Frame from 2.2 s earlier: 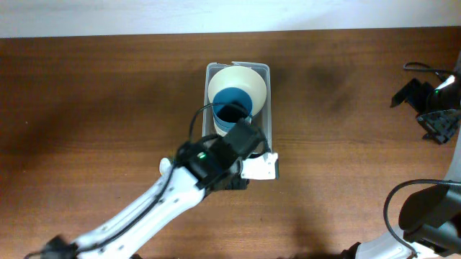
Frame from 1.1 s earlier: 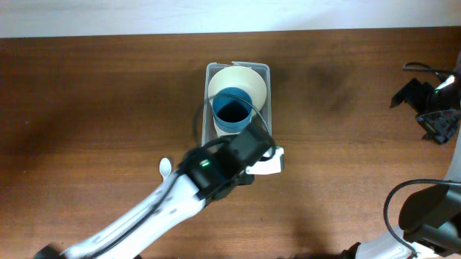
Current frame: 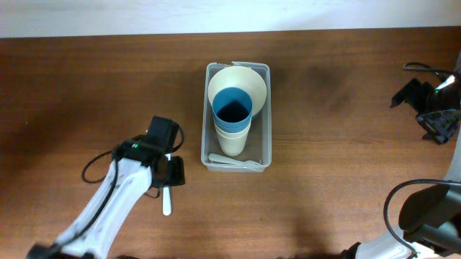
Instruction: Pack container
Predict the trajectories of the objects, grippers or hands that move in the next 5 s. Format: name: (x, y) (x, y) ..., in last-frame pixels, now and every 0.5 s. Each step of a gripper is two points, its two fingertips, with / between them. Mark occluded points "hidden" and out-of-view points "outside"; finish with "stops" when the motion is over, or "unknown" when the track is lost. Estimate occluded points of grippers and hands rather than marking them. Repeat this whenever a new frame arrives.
white plastic spoon: (166, 185) (166, 185) (167, 185) hidden hidden hidden hidden hidden (238, 158) stops
robot's left gripper: (155, 180)/(177, 178) (156, 187)/(174, 183) (164, 185)/(171, 185) (163, 170)/(165, 170) (192, 151)/(194, 153) (244, 184)/(243, 187) (244, 157)/(243, 160) (244, 133)/(241, 169) (192, 112)/(221, 147) (75, 139)/(129, 139) (73, 143)/(127, 142)

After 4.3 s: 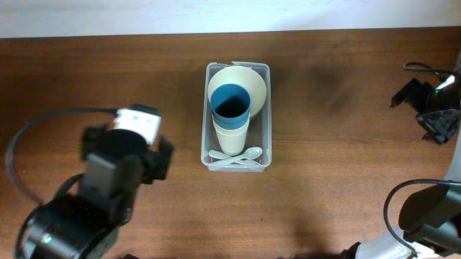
robot's left gripper: (104, 127)/(155, 138) (72, 143)/(126, 142) (73, 144)/(127, 142) (74, 143)/(128, 142) (74, 143)/(128, 142) (74, 143)/(128, 142) (74, 144)/(128, 142) (74, 144)/(128, 142) (74, 144)/(128, 142) (74, 144)/(128, 142) (62, 148)/(117, 142)
robot's right gripper: (392, 106)/(421, 135) (392, 106)/(421, 135) (392, 106)/(421, 135) (356, 95)/(392, 116) (352, 96)/(393, 109) (339, 155)/(381, 155) (326, 182)/(363, 180) (322, 184)/(358, 183) stops

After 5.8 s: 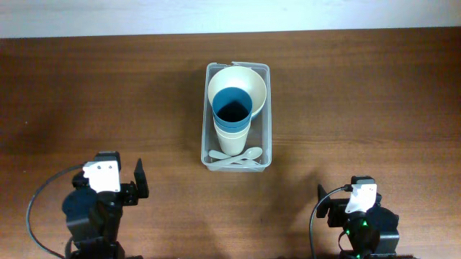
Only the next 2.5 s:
robot's left gripper: (97, 164)/(139, 161) (101, 170)/(142, 168) (112, 173)/(151, 174) stops

